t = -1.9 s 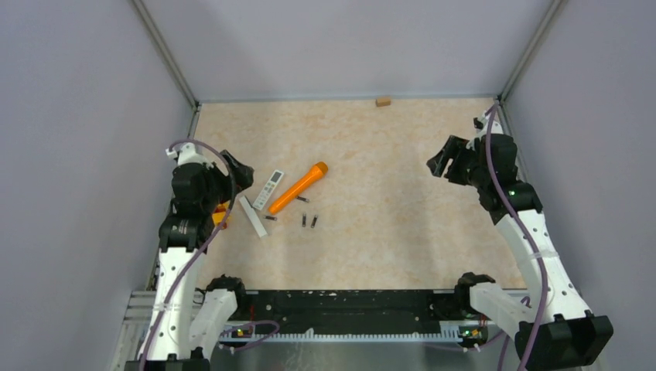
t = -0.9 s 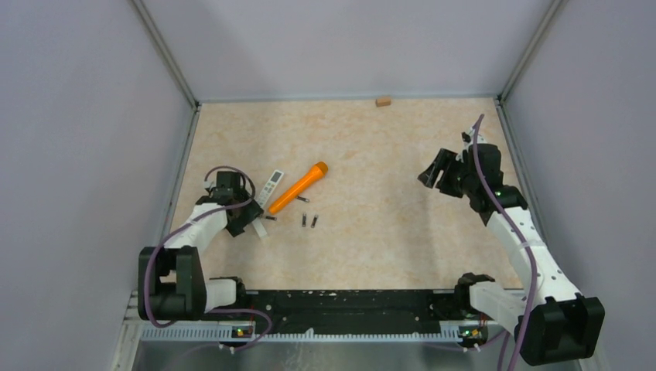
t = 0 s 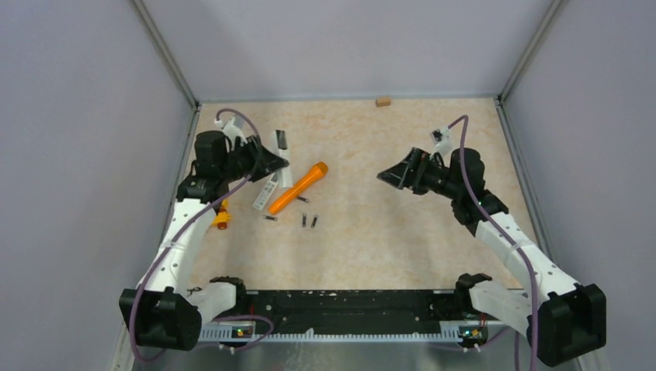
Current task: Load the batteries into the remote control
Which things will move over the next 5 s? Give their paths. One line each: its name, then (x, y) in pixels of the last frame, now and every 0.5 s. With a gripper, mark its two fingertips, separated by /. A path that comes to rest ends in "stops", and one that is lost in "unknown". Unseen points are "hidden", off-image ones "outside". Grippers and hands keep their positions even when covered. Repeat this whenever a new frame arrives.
slim white remote control: (283, 159) (302, 148) (321, 137) (334, 127) (344, 136) (344, 148) (344, 153) (344, 157) stops
robot's left gripper: (283, 165)/(288, 162) (330, 145)/(332, 145) (337, 135)/(337, 134) (338, 137)/(340, 135) (316, 125)/(336, 128) (323, 154)/(341, 152) (331, 155)/(345, 150) (335, 149)/(343, 147) (335, 149)/(341, 148) (334, 154)/(342, 152) (334, 158)/(341, 157)
robot's right gripper: (378, 174)/(393, 178) (350, 168)/(357, 167) (337, 167)/(336, 165) (331, 156)/(331, 155) (352, 159)/(357, 155) (357, 171)/(362, 165) (359, 170)/(364, 164) (357, 176)/(361, 169) stops

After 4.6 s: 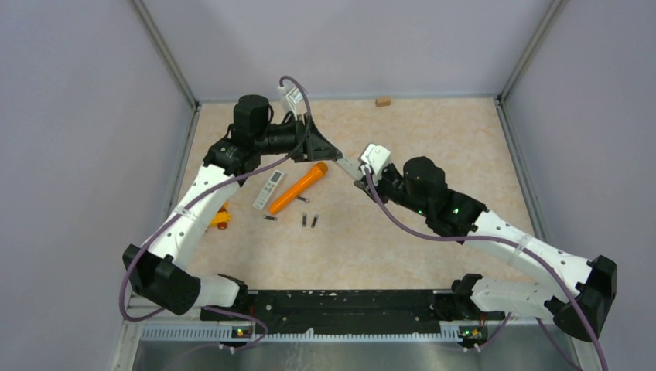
slim white remote control: (344, 163) (343, 162) (339, 155) (323, 125) (321, 122) (319, 121) (319, 124) (320, 123) (319, 116) (319, 123) (319, 129)
robot's left gripper: (335, 155)/(341, 154) (334, 159)/(341, 158) (334, 157)/(339, 158) (311, 115)/(314, 121) (309, 108)/(309, 118) (307, 114)/(307, 125) (307, 117)/(307, 129) (308, 117)/(308, 129) (305, 109)/(306, 119) (306, 116)/(307, 127) (306, 122)/(307, 132)
robot's right gripper: (356, 180)/(360, 173) (356, 180)/(360, 174) (350, 186)/(365, 166) (361, 127)/(384, 120) (346, 117)/(345, 129) (347, 119)/(339, 128) (344, 123)/(339, 127) (349, 124)/(344, 128) (353, 123)/(343, 134) (351, 126)/(343, 138) (348, 131)/(347, 136)

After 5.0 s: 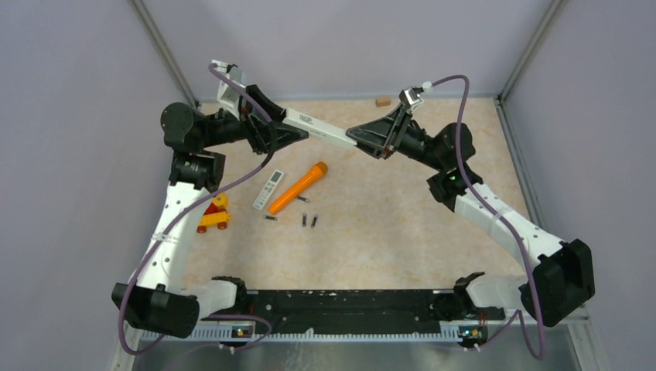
slim white remote control: (319, 129) (317, 135) (317, 138) (315, 137) (314, 151) (315, 154) (316, 157) (321, 168) (322, 182) stops
white battery cover: (321, 128) (320, 133) (321, 135) (319, 131) (338, 122) (367, 161) (391, 197) stops
robot's left gripper: (306, 122)/(307, 132) (305, 126)/(306, 137) (305, 130)/(307, 140) (304, 129)/(306, 139) (302, 146)/(306, 153) (303, 150)/(307, 156) (305, 152)/(308, 158) (311, 161)/(312, 168) (316, 177)/(316, 185) (315, 182)/(313, 191) (314, 165)/(316, 190)
robot's right gripper: (347, 130)/(346, 136) (350, 134)/(349, 140) (349, 141)/(349, 142) (351, 137)/(350, 137) (371, 125)/(371, 126) (392, 166)/(393, 166) (407, 196)/(420, 204) (377, 175)/(393, 170) (336, 200)/(340, 176) (331, 205)/(331, 192) (330, 197)/(331, 188)

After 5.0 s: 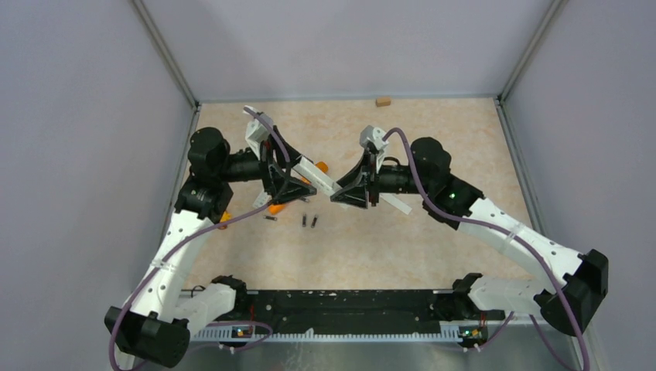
slim white remote control: (319, 178) (352, 186) (364, 213) (355, 217) (326, 200) (323, 202) (308, 200) (279, 198) (252, 202) (245, 202) (256, 198)
robot's left gripper: (313, 164)/(316, 189) (278, 148)/(303, 153) (270, 175)/(295, 171) (285, 191)/(306, 182) (315, 199)/(326, 187) (323, 192)/(325, 189) (320, 184)/(324, 183) (269, 180)/(276, 178) (238, 182)/(245, 178) (230, 182)/(237, 178) (227, 183)/(234, 179)
robot's right gripper: (330, 195)/(332, 187) (358, 200)/(364, 196) (368, 226)/(375, 223) (360, 233)/(367, 229) (326, 211)/(334, 208) (324, 213)/(331, 210) (324, 206)/(343, 203) (323, 210)/(336, 212) (309, 213)/(321, 214) (314, 219)/(322, 219) (316, 219)/(320, 219)

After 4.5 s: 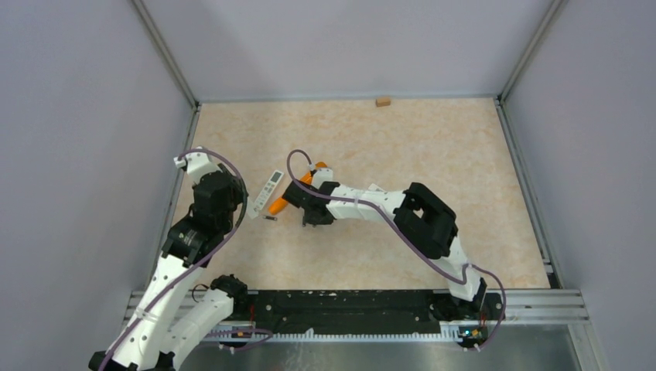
slim white remote control: (245, 202) (257, 198) (269, 194) (316, 180) (324, 166) (325, 165) (326, 164) (326, 164) (325, 163) (321, 155) (315, 146)
small black battery: hidden hidden hidden (344, 180) (330, 177) (329, 176) (329, 176) (329, 176) hidden hidden (324, 164)
robot's left gripper: (229, 182)/(237, 179) (227, 183)/(234, 179) (263, 176)/(270, 174) (317, 166)/(322, 166) (324, 150)/(328, 150) (327, 149)/(329, 148) (327, 148)/(329, 147) (326, 148)/(328, 146) (326, 147)/(328, 146) (320, 140)/(322, 139) (314, 131)/(316, 130)
robot's right gripper: (313, 219)/(322, 219) (316, 219)/(320, 219) (342, 213)/(343, 213) (345, 176)/(346, 176) (330, 174)/(331, 173) (326, 169)/(326, 169) (328, 169)/(329, 169) (327, 172)/(328, 171) (323, 177)/(332, 172) (320, 167)/(343, 160) (323, 160)/(341, 175)

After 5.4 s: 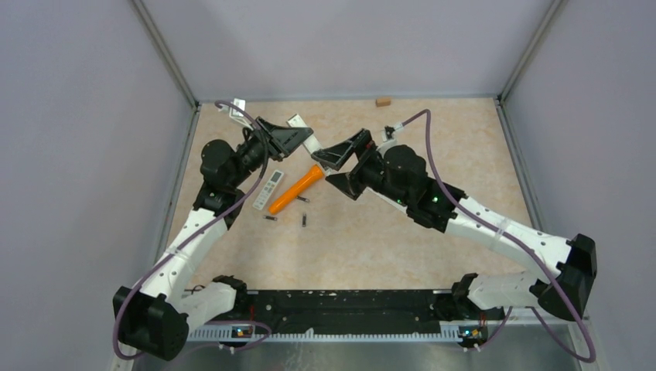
slim white remote control: (313, 146) (314, 147) (315, 149) (313, 148) (313, 149) (287, 157) (250, 160) (228, 164) (221, 166) (267, 167) (282, 173)
small black battery: (322, 163) (322, 164) (323, 165) (322, 164) (321, 165) (295, 170) (261, 173) (240, 175) (235, 177) (277, 180) (289, 188)
small black battery: (304, 219) (304, 219) (304, 219) (304, 219) (304, 219) (304, 219) (304, 219) (304, 219) hidden hidden (361, 226)
robot's left gripper: (308, 130)/(311, 128) (310, 131)/(312, 130) (311, 134)/(313, 132) (310, 133)/(311, 131) (309, 132)/(311, 131) (283, 142)/(287, 139) (238, 145)/(245, 142) (214, 153)/(220, 149) (207, 155)/(214, 151) (262, 152)/(268, 152) (285, 159)/(289, 161)
robot's right gripper: (313, 154)/(326, 176) (313, 155)/(323, 178) (316, 149)/(322, 170) (316, 157)/(319, 169) (318, 156)/(325, 176) (334, 169)/(347, 178) (306, 214)/(322, 214) (297, 217)/(310, 215) (307, 217)/(310, 216) (353, 221)/(354, 221) (357, 217)/(368, 224)

